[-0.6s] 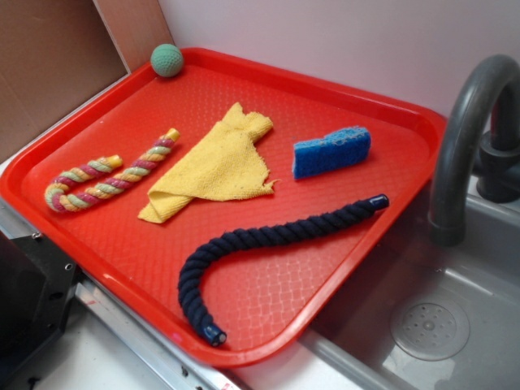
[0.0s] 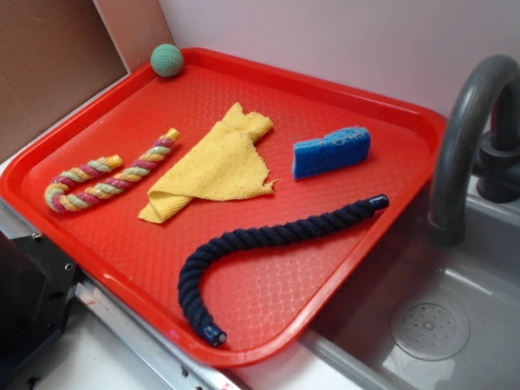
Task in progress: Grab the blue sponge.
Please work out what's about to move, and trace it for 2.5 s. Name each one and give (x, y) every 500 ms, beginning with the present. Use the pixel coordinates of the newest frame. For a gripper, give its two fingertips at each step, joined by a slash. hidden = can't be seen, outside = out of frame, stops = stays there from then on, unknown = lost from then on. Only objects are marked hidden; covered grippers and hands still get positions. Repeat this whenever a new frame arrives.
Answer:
robot's right gripper: outside (37, 38)/(74, 64) (152, 57)/(185, 88) (259, 94)/(289, 126) (310, 136)/(332, 170) (318, 147)/(333, 175)

